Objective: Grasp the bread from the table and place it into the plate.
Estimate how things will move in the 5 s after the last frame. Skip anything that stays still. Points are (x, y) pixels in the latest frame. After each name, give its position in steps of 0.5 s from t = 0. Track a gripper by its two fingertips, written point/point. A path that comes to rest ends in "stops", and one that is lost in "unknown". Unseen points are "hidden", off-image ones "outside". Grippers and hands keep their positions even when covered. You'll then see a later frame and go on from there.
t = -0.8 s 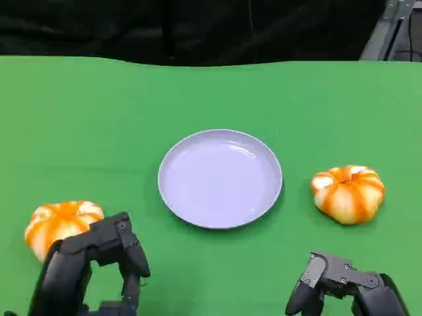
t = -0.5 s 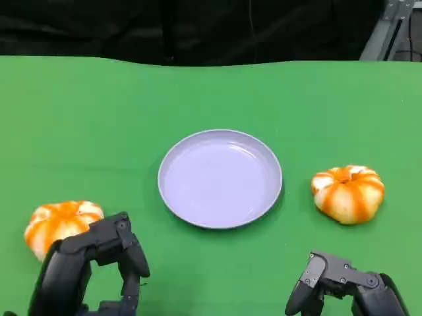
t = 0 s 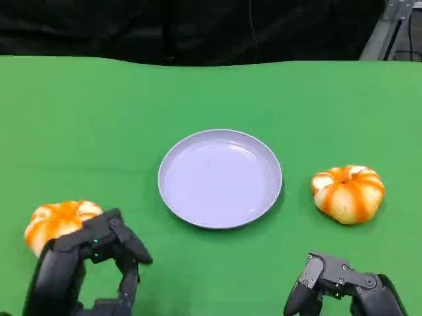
orange striped bread: (64, 232) (64, 232) (64, 232) (66, 231) (72, 218) (80, 197) (117, 167) (181, 146) (214, 160) (215, 169) (210, 175)
left gripper: (133, 275)/(150, 261) (108, 264)/(122, 221) (82, 253)/(94, 181) (79, 253)/(86, 200) (84, 242)/(89, 201) (96, 223)/(101, 192) (131, 195)/(138, 167) (191, 174)/(200, 145) (212, 182)/(238, 150) (204, 192)/(233, 142) (190, 200)/(219, 130)
right gripper: (309, 315)/(287, 314) (305, 315)/(283, 313) (301, 315)/(280, 313) (301, 315)/(279, 314) (301, 315)/(279, 315) (301, 315)/(279, 315) (301, 315)/(278, 315) (294, 315)/(272, 315) stops

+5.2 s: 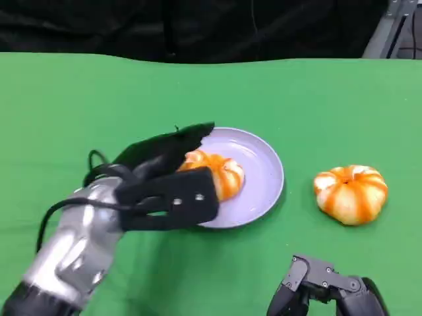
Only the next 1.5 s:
left gripper: (185, 204)/(213, 125) (165, 229)/(188, 179) (145, 255)/(163, 232) (133, 270)/(148, 265)
right gripper: (293, 315)/(270, 315) (299, 315)/(277, 315) (306, 315)/(284, 314) (310, 315)/(288, 314)

